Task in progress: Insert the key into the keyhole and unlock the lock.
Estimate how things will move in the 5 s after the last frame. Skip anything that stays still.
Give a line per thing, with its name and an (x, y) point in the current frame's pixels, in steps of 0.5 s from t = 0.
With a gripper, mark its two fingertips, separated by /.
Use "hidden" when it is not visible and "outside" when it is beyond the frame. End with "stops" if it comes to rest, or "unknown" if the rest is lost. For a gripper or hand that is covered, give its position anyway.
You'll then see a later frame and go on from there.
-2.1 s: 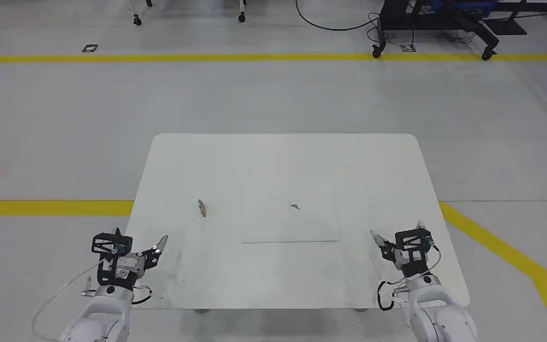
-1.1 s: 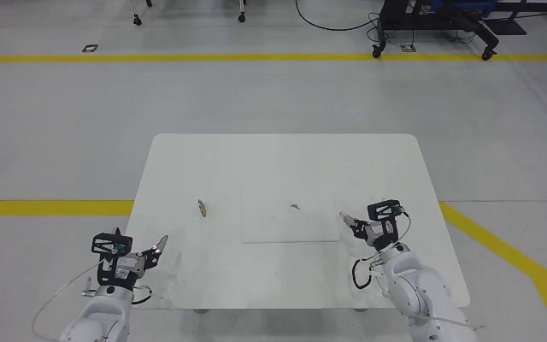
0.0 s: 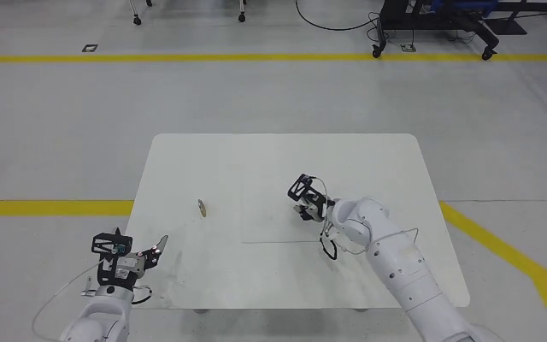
small silver key: (295, 206) hidden hidden (312, 186) (307, 189) (300, 192) (292, 199) (283, 207) (274, 214) (269, 224) (266, 235)
robot's left gripper: (114, 231)/(170, 238) (114, 231)/(170, 238) (114, 231)/(170, 238) (114, 231)/(170, 238) (135, 232)/(184, 242) (192, 237)/(212, 252) (234, 231)/(240, 242) (264, 223)/(271, 228) (268, 219)/(273, 221) (273, 219)/(273, 219) (268, 226)/(268, 226)
robot's right gripper: (292, 209)/(301, 196) (293, 203)/(293, 202) (300, 188)/(301, 188) (314, 179)/(314, 179) (314, 179)/(314, 179) (301, 186)/(301, 186) (281, 201)/(281, 201) (275, 206)/(275, 206) (271, 209)/(271, 209) (270, 212)/(270, 212) (276, 220)/(276, 221)

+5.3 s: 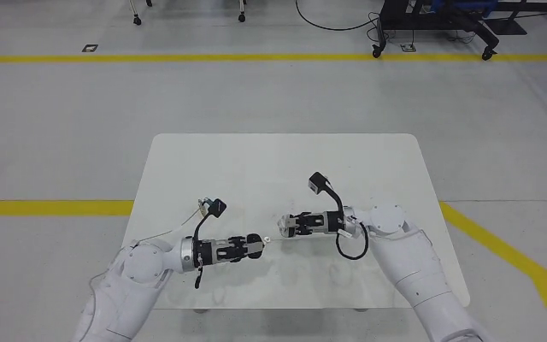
small silver key: (264, 241) (267, 245) (271, 245) (273, 247) (274, 246) (279, 228) (291, 197) (296, 185) stops
robot's left gripper: (265, 245)/(265, 245) (268, 250)/(268, 250) (271, 249)/(271, 249) (273, 250)/(273, 250) (268, 246)/(272, 247) (251, 236)/(257, 240) (235, 222)/(231, 228) (172, 228)/(197, 228) (174, 217)/(208, 211) (186, 210)/(208, 205) (193, 206)/(206, 203)
robot's right gripper: (277, 223)/(279, 227) (273, 234)/(275, 236) (272, 242)/(274, 243) (271, 246)/(271, 247) (271, 248)/(271, 248) (279, 225)/(279, 225) (290, 197)/(290, 197) (296, 186)/(296, 186) stops

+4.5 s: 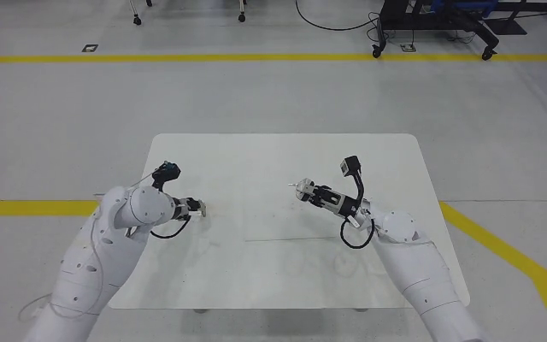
small silver key: (296, 185) (296, 185) (296, 185) (296, 185) (296, 185) (296, 185) (289, 174) (280, 181) (273, 194) (274, 196) (291, 186)
brass padlock: (202, 209) (202, 209) (204, 209) (210, 199) (232, 201) (235, 203) (250, 207) (262, 208) (262, 212) (257, 214) (247, 212)
robot's left gripper: (186, 210)/(208, 205) (193, 206)/(206, 203) (195, 204)/(207, 201) (204, 195)/(204, 195) (231, 201)/(231, 201) (232, 200)/(232, 200) (245, 202)/(245, 202) (261, 204)/(261, 205) (262, 204)/(262, 204) (262, 205)/(262, 205) (253, 204)/(253, 204)
robot's right gripper: (296, 186)/(296, 186) (296, 186)/(296, 186) (296, 186)/(296, 186) (296, 186)/(296, 186) (296, 186)/(296, 186) (296, 186)/(296, 186) (289, 172)/(289, 172) (279, 180)/(279, 180) (275, 193)/(275, 194) (266, 208)/(266, 208) (291, 186)/(291, 186)

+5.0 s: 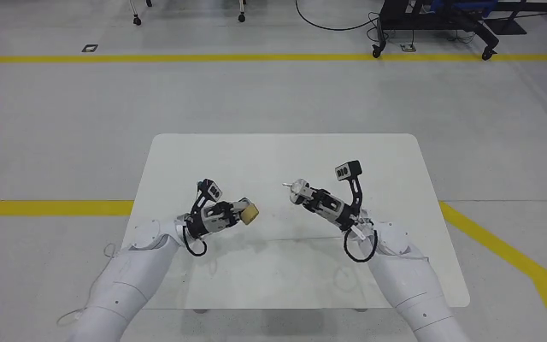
small silver key: (291, 186) (291, 185) (273, 211) (273, 216) (266, 229) (260, 247) stops
brass padlock: (247, 212) (247, 212) (238, 210) (238, 207) (240, 213) (246, 225) (249, 229) stops
robot's left gripper: (253, 204)/(253, 204) (253, 204)/(253, 204) (244, 206)/(244, 206) (245, 202)/(245, 202) (248, 212)/(248, 212) (252, 222)/(252, 221) (256, 227)/(256, 227) stops
robot's right gripper: (291, 186)/(291, 186) (292, 186)/(292, 186) (274, 212)/(274, 212) (275, 215)/(275, 215) (266, 231)/(266, 231) (259, 249)/(260, 249) stops

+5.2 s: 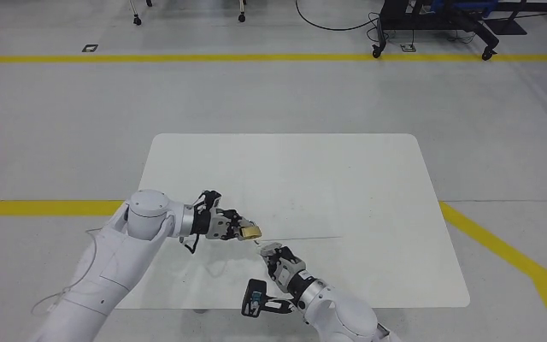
robot's right gripper: (261, 246)/(261, 246) (264, 244)/(264, 243) (268, 241)/(268, 241) (263, 246)/(264, 246) (264, 245)/(264, 245) (265, 244)/(265, 243) (265, 243)/(265, 242) (264, 243)/(264, 243) (266, 242)/(266, 241) (263, 247)/(267, 236) (266, 243)/(267, 243)

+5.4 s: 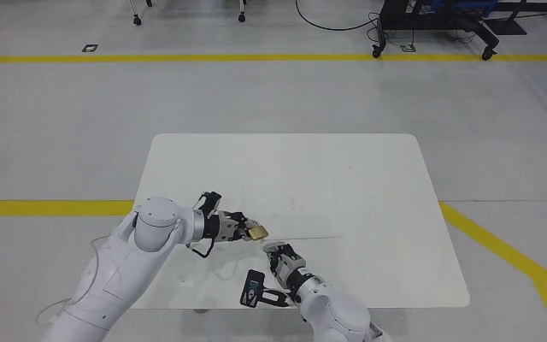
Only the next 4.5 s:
small silver key: (263, 241) (261, 234) (254, 224) (242, 203) (251, 209) (255, 212) (257, 214) (257, 214) (256, 216) (254, 219)
brass padlock: (257, 231) (254, 224) (247, 215) (234, 193) (243, 198) (247, 201) (249, 203) stops
robot's left gripper: (259, 227)/(259, 226) (257, 220)/(257, 219) (249, 209)/(249, 209) (236, 184)/(236, 183) (246, 188)/(246, 188) (250, 192)/(250, 191) (252, 194)/(252, 194) stops
robot's right gripper: (266, 244)/(266, 244) (262, 240)/(263, 238) (255, 265)/(288, 216) (245, 268)/(280, 215) (247, 238)/(265, 216) (253, 226)/(263, 215) (258, 218)/(259, 217) (256, 219)/(262, 214) (252, 225)/(264, 213) (258, 218)/(259, 218)

